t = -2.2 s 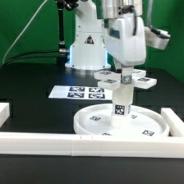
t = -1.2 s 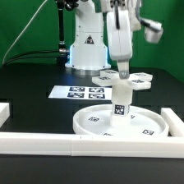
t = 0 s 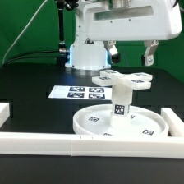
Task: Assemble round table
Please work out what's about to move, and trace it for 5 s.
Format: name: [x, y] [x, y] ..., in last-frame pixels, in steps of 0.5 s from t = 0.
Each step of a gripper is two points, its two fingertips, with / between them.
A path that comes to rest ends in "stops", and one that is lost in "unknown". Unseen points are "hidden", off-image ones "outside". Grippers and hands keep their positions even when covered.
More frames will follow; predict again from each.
gripper: [118, 63]/[145, 64] [113, 64]/[147, 63] [112, 65]/[145, 62] [122, 67]/[147, 63] [123, 68]/[140, 63] [128, 70]/[131, 64] [122, 77]/[125, 70] [120, 85]/[124, 76] [119, 85]/[123, 78] [117, 84]/[124, 79] [112, 83]/[129, 80]

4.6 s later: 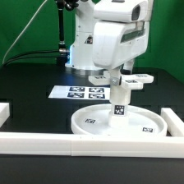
gripper: [116, 84]/[125, 79] [112, 83]/[131, 81] [113, 82]/[135, 82] [114, 81]/[134, 84] [118, 81]/[131, 84] [119, 78]/[133, 82] [120, 69]/[138, 73] [115, 72]/[147, 72] [114, 75]/[147, 73] [117, 76]/[144, 72] [123, 77]/[139, 72]

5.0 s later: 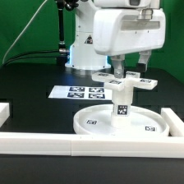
white cross-shaped table base: [124, 85] [124, 85] [124, 85] [124, 85] [123, 85] [122, 84] [121, 84] [119, 84] [119, 84] [122, 84] [124, 84]
white cylindrical table leg: [121, 114] [121, 114] [121, 114] [121, 114] [121, 114] [120, 113] [118, 113] [117, 112] [117, 112] [119, 112] [121, 113]
white round tabletop: [121, 124] [121, 124] [121, 124] [121, 124] [121, 124] [120, 123] [118, 122] [116, 122] [117, 121] [119, 121] [121, 122]
gripper: [123, 77]/[139, 72] [131, 78]/[134, 72] [134, 79]/[125, 73] [134, 81]/[120, 74] [130, 86]/[117, 77] [127, 86]/[118, 80] [118, 86]/[118, 80] [113, 84]/[124, 80] [109, 83]/[128, 81] [111, 82]/[133, 82] [115, 81]/[134, 84]

